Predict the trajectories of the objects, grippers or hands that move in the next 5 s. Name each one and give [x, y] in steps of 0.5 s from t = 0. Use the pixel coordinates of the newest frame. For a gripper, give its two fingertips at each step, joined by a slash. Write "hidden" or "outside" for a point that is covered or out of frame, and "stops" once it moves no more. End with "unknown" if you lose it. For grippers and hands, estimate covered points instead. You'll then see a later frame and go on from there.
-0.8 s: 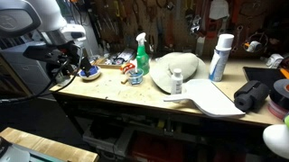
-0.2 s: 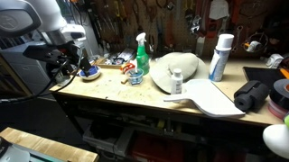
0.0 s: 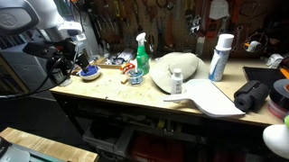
small grey translucent cup: [58, 76] [58, 76] [58, 76] [58, 76] [58, 76] [58, 76] [58, 76] [58, 76] [61, 73] [70, 60] [78, 57]
gripper: [87, 72]/[73, 68] [78, 66]/[69, 63] [72, 69]/[64, 66] [68, 68]/[60, 65] [55, 64]/[44, 62] [56, 66]/[44, 65] [63, 70]/[52, 70] [64, 74]/[57, 74] [65, 72]/[59, 72] [74, 57]/[69, 56] [79, 53]/[74, 52]

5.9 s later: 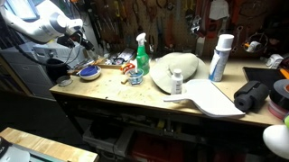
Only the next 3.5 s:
small grey translucent cup: [92, 54] [94, 54] [98, 54] [102, 54] [104, 55] [104, 56] stops
gripper: [94, 50]/[90, 49] [97, 51]/[93, 50] [100, 51]/[96, 50] [103, 52]/[99, 51] [104, 54]/[100, 53] stops

